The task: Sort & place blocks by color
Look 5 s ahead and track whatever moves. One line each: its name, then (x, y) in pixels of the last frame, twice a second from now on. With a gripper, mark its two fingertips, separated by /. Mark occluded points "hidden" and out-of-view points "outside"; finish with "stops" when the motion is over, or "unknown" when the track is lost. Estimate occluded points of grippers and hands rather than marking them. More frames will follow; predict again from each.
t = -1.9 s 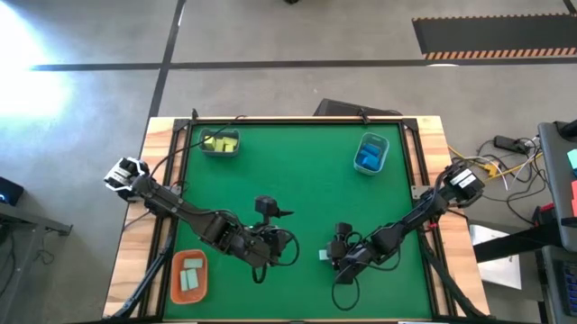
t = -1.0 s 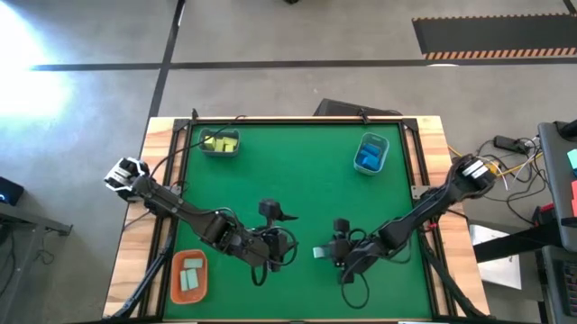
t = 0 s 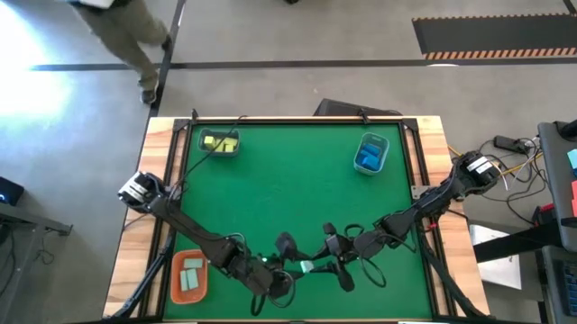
mint green block: (307, 266) (307, 266) (306, 265) (290, 259) hidden hidden hidden hidden hidden (193, 263) (193, 263)
robot's left gripper: (310, 259)/(304, 273) (310, 264)/(308, 269) (309, 265)/(308, 267) (294, 258)/(294, 261) (230, 267)/(230, 270) (191, 264)/(193, 266) (183, 264)/(187, 267) (188, 263)/(192, 267) (261, 283)/(261, 287) (278, 235)/(278, 235) (257, 214)/(257, 214)
robot's right gripper: (311, 269)/(309, 263) (310, 268)/(309, 262) (311, 268)/(309, 260) (322, 250)/(322, 240) (323, 244)/(323, 234) (323, 244)/(323, 234) (323, 244)/(323, 234) (323, 244)/(323, 234) (323, 245)/(321, 234) (323, 230)/(322, 220) (333, 212)/(333, 203)

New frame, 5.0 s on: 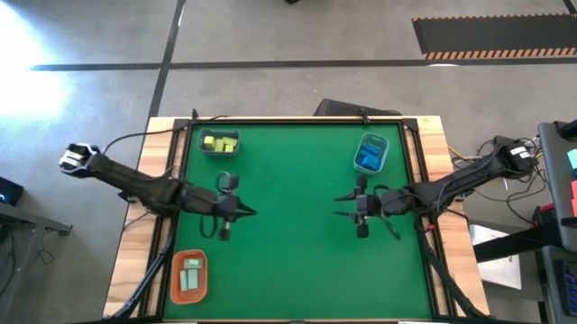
robot's left gripper: (257, 214)/(257, 214) (240, 203)/(240, 203) (233, 200)/(233, 200) (229, 199)/(229, 199) stops
robot's right gripper: (333, 212)/(333, 203) (348, 204)/(349, 195) (357, 200)/(357, 191) (363, 197)/(363, 188) (370, 195)/(370, 186) (368, 197)/(368, 188) stops

